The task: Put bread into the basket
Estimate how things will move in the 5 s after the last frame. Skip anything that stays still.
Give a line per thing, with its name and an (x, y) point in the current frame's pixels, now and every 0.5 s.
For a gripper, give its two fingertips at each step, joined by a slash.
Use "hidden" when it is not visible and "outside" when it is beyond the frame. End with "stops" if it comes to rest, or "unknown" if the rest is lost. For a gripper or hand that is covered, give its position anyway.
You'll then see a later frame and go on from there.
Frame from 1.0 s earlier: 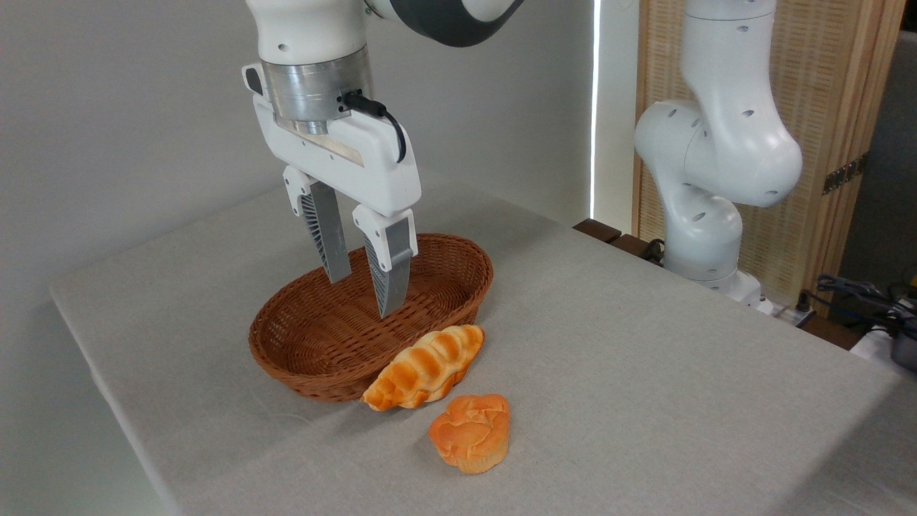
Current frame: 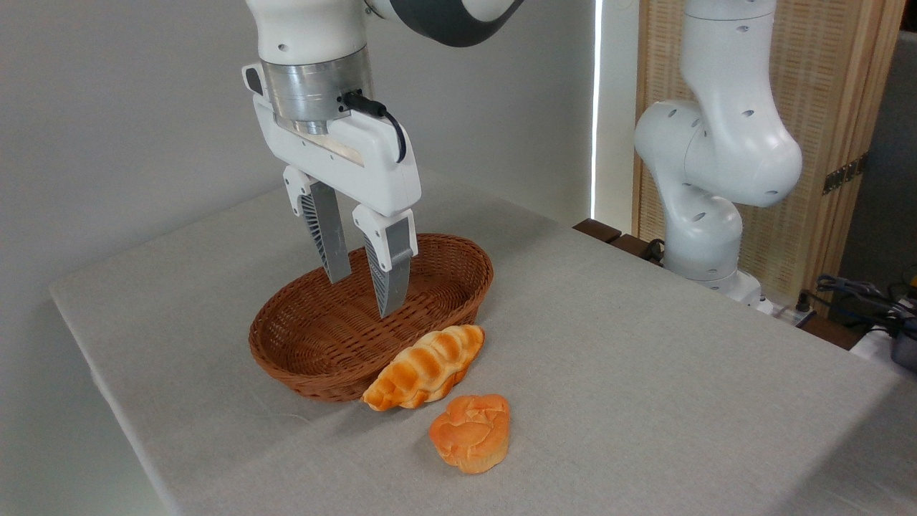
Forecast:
round orange bread bun: (470, 433) (470, 433) (470, 433) (470, 433) (470, 433) (470, 433) (470, 433) (470, 433) (469, 434) (446, 424) (360, 361)
white robot gripper with gray fingers: (341, 278)/(390, 314) (341, 278)/(390, 314) (341, 278)/(390, 314) (343, 278)/(391, 314) (351, 276)/(399, 312) (378, 294)/(427, 333) (434, 342)/(483, 388) (446, 386)/(494, 436) (448, 414)/(493, 463) (430, 405)/(463, 442) (345, 344)/(371, 376)

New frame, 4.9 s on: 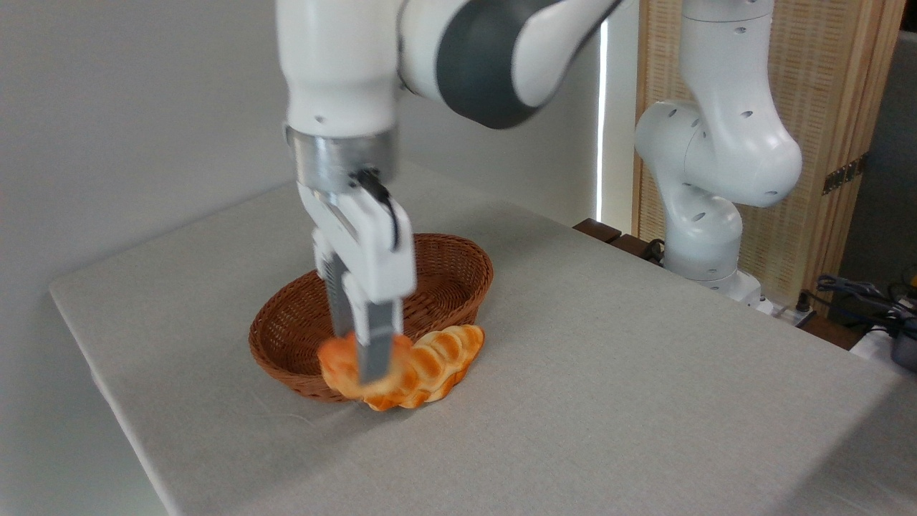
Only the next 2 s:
round orange bread bun: (362, 364) (348, 348) (337, 335) stops
white robot gripper with gray fingers: (348, 347)/(374, 380) (331, 330)/(359, 361) (314, 315)/(345, 345) (296, 292)/(334, 328) (324, 291)/(368, 325)

